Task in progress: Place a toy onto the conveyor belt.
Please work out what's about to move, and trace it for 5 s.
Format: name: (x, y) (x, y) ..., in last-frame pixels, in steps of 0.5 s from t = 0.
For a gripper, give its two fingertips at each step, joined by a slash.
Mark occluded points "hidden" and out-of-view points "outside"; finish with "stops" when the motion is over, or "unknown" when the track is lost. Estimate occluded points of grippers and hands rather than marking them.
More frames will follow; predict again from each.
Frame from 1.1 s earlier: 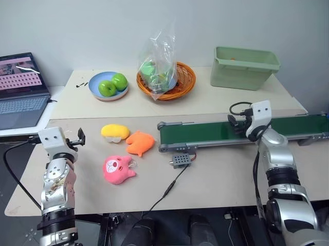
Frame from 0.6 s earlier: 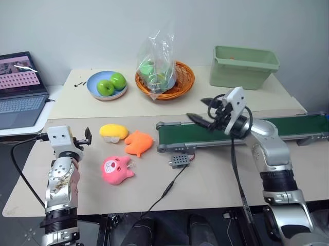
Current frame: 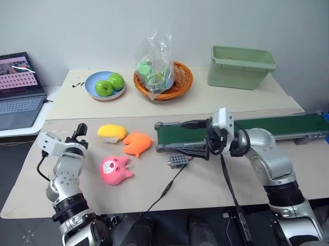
pink plush toy: (115, 170) (115, 170) (111, 173) (114, 169) (112, 170) (111, 172) (111, 172) (86, 141) (141, 117) (164, 133) (177, 131)
left gripper: (63, 133)/(83, 124) (69, 136)/(91, 128) (51, 153)/(68, 144) (80, 174)/(100, 172) (90, 166)/(109, 167) (96, 168)/(116, 172) (97, 169)/(114, 171) (73, 142)/(89, 140) (129, 113)/(144, 119) (154, 124)/(166, 137) (153, 116)/(167, 131)
right gripper: (173, 149)/(178, 125) (173, 147)/(179, 124) (175, 147)/(181, 124) (173, 148)/(179, 126) (174, 147)/(180, 125) (176, 141)/(185, 121) (177, 139)/(186, 119) (178, 140)/(187, 120) (179, 149)/(186, 129) (180, 158)/(185, 136) (180, 157)/(186, 135)

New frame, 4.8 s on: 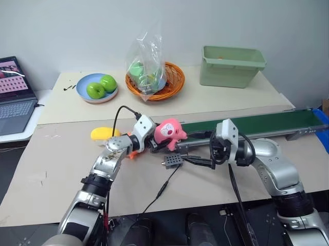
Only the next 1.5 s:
pink plush toy: (170, 133) (189, 128) (215, 126) (242, 122)
left gripper: (158, 124)/(171, 140) (144, 104)/(161, 117) (123, 136)/(138, 151) (129, 135)/(142, 151)

